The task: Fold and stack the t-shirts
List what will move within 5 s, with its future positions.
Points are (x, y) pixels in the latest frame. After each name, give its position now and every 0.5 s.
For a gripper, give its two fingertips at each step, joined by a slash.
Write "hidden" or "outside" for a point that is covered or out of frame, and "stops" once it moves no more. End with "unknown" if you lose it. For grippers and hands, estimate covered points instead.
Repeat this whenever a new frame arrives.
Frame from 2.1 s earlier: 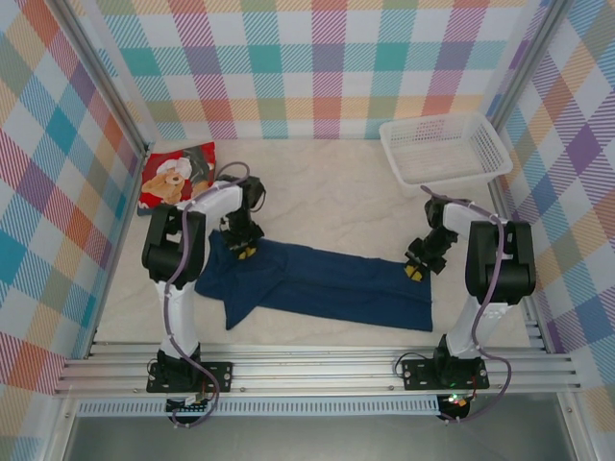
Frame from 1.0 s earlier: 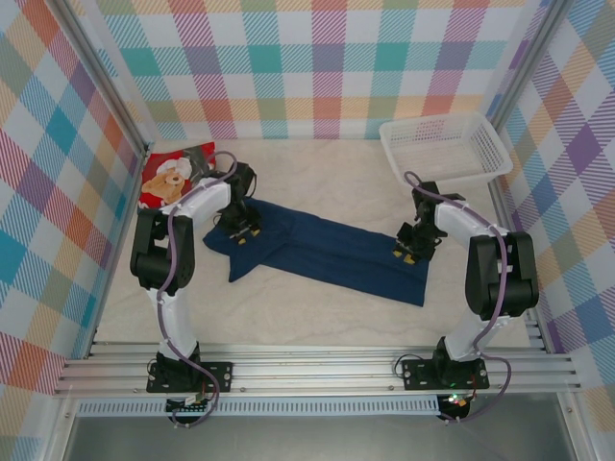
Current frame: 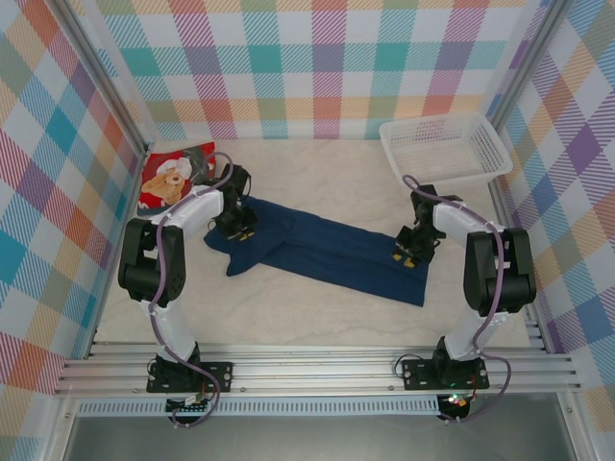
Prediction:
robot's left gripper: (246, 236)/(248, 235) (252, 243)/(254, 242) (263, 254)/(268, 252) (265, 270)/(276, 265) (214, 227)/(224, 218) (228, 214)/(235, 209) (234, 219)/(235, 218) (226, 213)/(226, 213) (222, 209)/(223, 209) (213, 198)/(223, 191) (229, 196)/(235, 192)
robot's right gripper: (398, 259)/(405, 263) (398, 261)/(405, 265) (398, 264)/(405, 268) (398, 263)/(404, 267) (399, 263)/(405, 266) (403, 261)/(410, 265) (414, 260)/(422, 264) (425, 272)/(426, 273) (425, 272)/(426, 273) (425, 262)/(431, 265) (421, 250)/(426, 253)

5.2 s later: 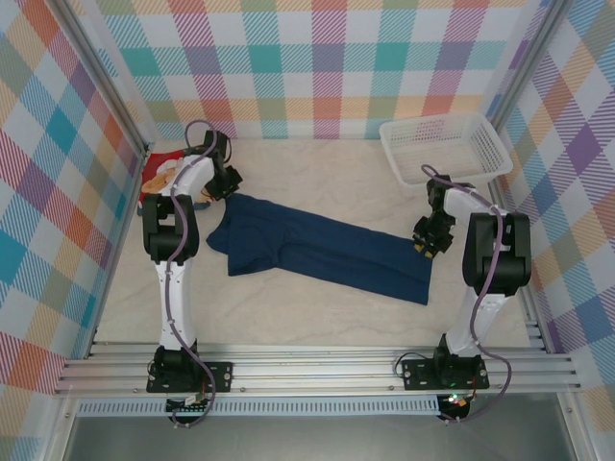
robot's left gripper: (231, 193)/(232, 192) (227, 187)/(227, 187) (218, 198)/(230, 191) (260, 255)/(267, 247) (259, 259)/(268, 250) (266, 260)/(266, 260) (262, 271)/(262, 271) (245, 265)/(258, 254) (232, 274)/(232, 274) (222, 269)/(228, 263) (229, 275)/(232, 272)

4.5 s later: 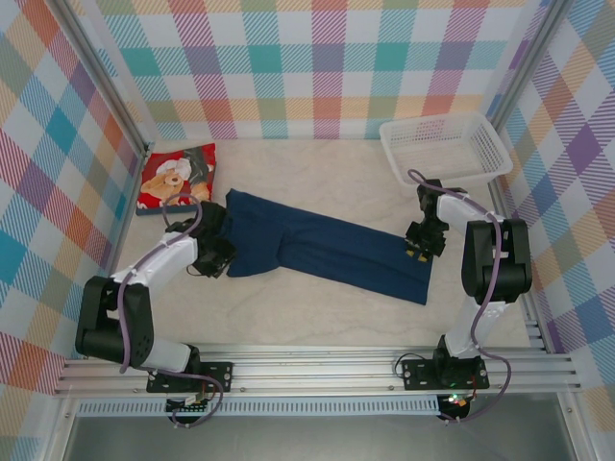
robot's left gripper: (222, 270)/(228, 263) (229, 275)/(232, 272) (227, 257)/(227, 257) (240, 230)/(240, 230) (229, 258)/(229, 258) (227, 268)/(227, 268) (228, 265)/(228, 265) (227, 265)/(227, 265) (227, 250)/(227, 250) (233, 231)/(233, 231) (233, 226)/(235, 224)
robot's right gripper: (413, 255)/(419, 258) (413, 256)/(419, 259) (413, 256)/(420, 259) (413, 256)/(420, 259) (358, 238)/(371, 240) (274, 253)/(285, 254) (272, 263)/(280, 264) (269, 247)/(272, 248) (279, 252)/(282, 253) (279, 252)/(283, 253) (280, 244)/(291, 245)

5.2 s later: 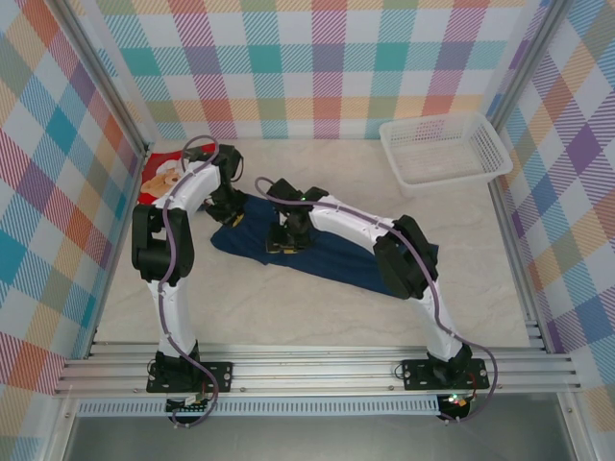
robot's left gripper: (233, 224)/(235, 222) (222, 219)/(232, 210) (222, 246)/(230, 241) (225, 234)/(231, 229) (227, 227)/(231, 223) (225, 226)/(230, 222) (226, 232)/(231, 227) (230, 238)/(234, 234) (228, 239)/(233, 235) (229, 237)/(235, 235) (223, 238)/(231, 236)
robot's right gripper: (274, 250)/(286, 250) (279, 247)/(290, 248) (264, 267)/(274, 268) (267, 260)/(276, 262) (272, 252)/(273, 252) (270, 254)/(278, 255) (263, 256)/(273, 255) (271, 251)/(281, 251) (281, 258)/(290, 258) stops

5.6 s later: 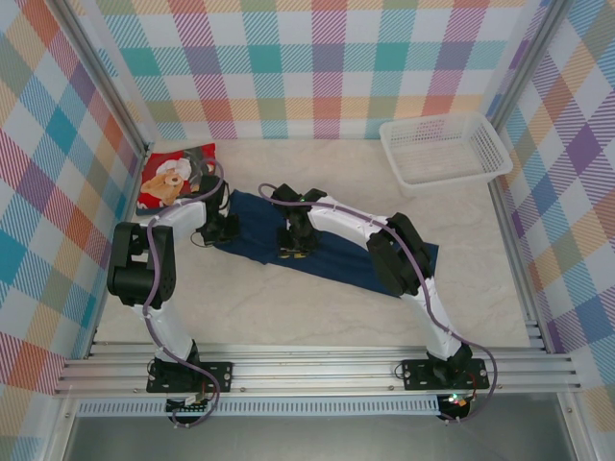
robot's left gripper: (231, 239)/(231, 239) (224, 245)/(224, 244) (219, 260)/(219, 260) (222, 267)/(222, 267) (224, 267)/(224, 266) (228, 258)/(228, 258) (231, 246)/(231, 246) (228, 251)/(228, 251) (225, 258)/(225, 258) (217, 274)/(217, 274) (221, 276)/(221, 276)
robot's right gripper: (285, 256)/(295, 256) (287, 254)/(296, 254) (286, 253)/(295, 253) (270, 265)/(279, 266) (246, 246)/(248, 246) (249, 250)/(251, 250) (264, 244)/(272, 246) (266, 269)/(275, 273) (269, 261)/(270, 261) (276, 268)/(276, 268) (277, 266)/(277, 266)

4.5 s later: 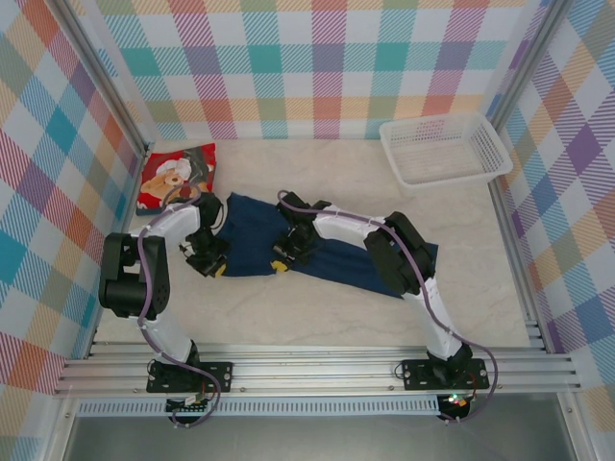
robot's left gripper: (217, 274)/(217, 274) (221, 276)/(221, 276) (225, 261)/(225, 260) (225, 267)/(225, 267) (226, 276)/(226, 275) (230, 257)/(230, 257) (236, 242)/(236, 242) stops
robot's right gripper: (276, 268)/(276, 268) (277, 266)/(277, 266) (283, 254)/(288, 259) (256, 220)/(258, 221) (240, 257)/(240, 258) (243, 253)/(244, 254) (241, 251)/(247, 254) (278, 230)/(286, 232) (254, 264)/(267, 255) (259, 266)/(268, 256) (261, 266)/(268, 259)

